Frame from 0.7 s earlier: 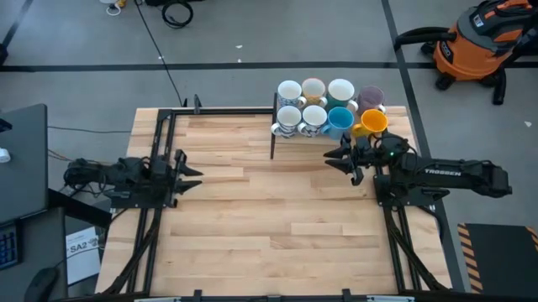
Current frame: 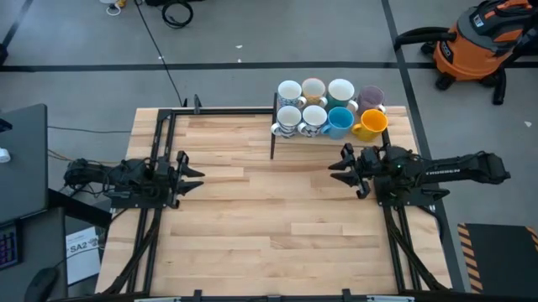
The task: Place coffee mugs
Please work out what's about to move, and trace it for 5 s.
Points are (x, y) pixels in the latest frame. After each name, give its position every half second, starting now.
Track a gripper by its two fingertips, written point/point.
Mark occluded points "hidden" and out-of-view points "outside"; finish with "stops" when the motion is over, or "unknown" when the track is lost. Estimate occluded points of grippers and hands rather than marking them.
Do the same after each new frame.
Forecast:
robot's right gripper: (329, 173)/(327, 166) (339, 174)/(336, 167) (344, 171)/(342, 164) (340, 170)/(338, 163) (334, 168)/(334, 162) stops

